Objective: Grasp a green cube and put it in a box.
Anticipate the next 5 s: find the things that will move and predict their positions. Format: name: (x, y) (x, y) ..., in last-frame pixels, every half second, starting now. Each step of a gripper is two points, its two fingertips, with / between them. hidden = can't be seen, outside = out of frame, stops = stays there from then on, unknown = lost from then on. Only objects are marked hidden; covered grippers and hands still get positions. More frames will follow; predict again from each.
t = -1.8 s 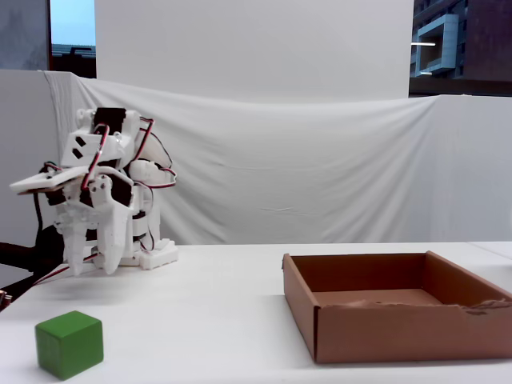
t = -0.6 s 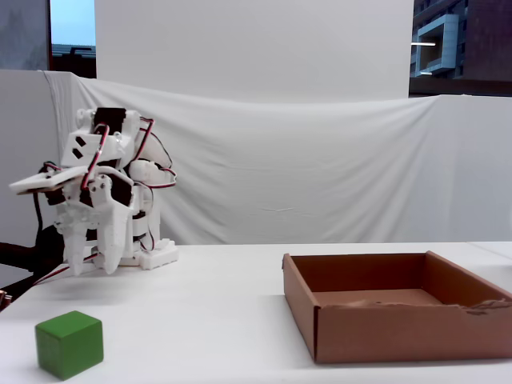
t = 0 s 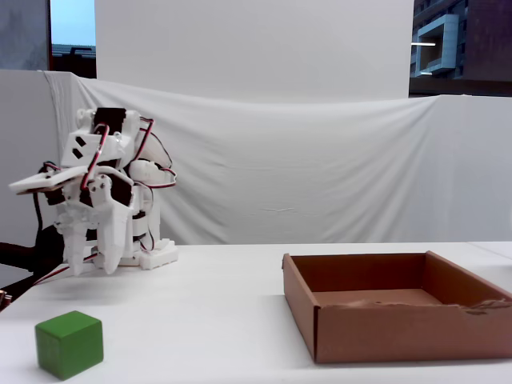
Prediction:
white robot gripper: (77, 274)/(110, 273) (79, 277)/(115, 274) (71, 259)/(109, 256) (57, 265)/(91, 264) (34, 314)/(68, 319) (39, 318)/(80, 322) (48, 320)/(95, 324) (65, 312)/(108, 320) (55, 315)/(97, 322) (53, 324)/(93, 335) (50, 333)/(89, 349)

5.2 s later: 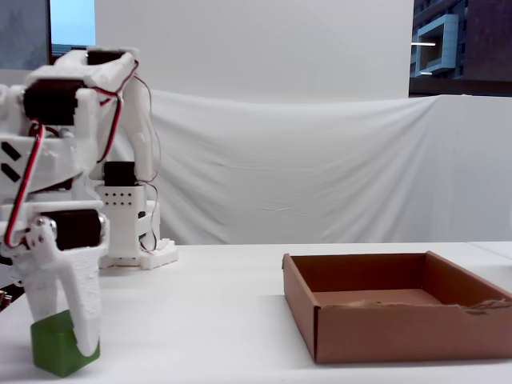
green cube: (65, 342) (62, 342) (72, 334) (138, 268) (235, 198) (281, 215) (320, 233) (333, 256) (334, 265) (333, 276) (336, 287)
white robot gripper: (50, 336)/(87, 354) (50, 336)/(81, 355) (59, 328)/(93, 346) (115, 270)/(166, 275) (218, 210)/(258, 199) (263, 227)/(300, 212) (302, 246)/(336, 227) (314, 268)/(348, 247) (315, 277)/(349, 256) (315, 285)/(350, 265) (305, 274)/(343, 256)

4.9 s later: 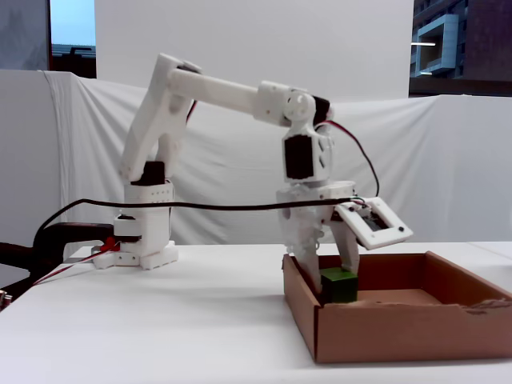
white robot gripper: (319, 292)/(354, 273) (247, 203)/(298, 190) (75, 284)/(105, 279) (79, 274)/(106, 270) stops

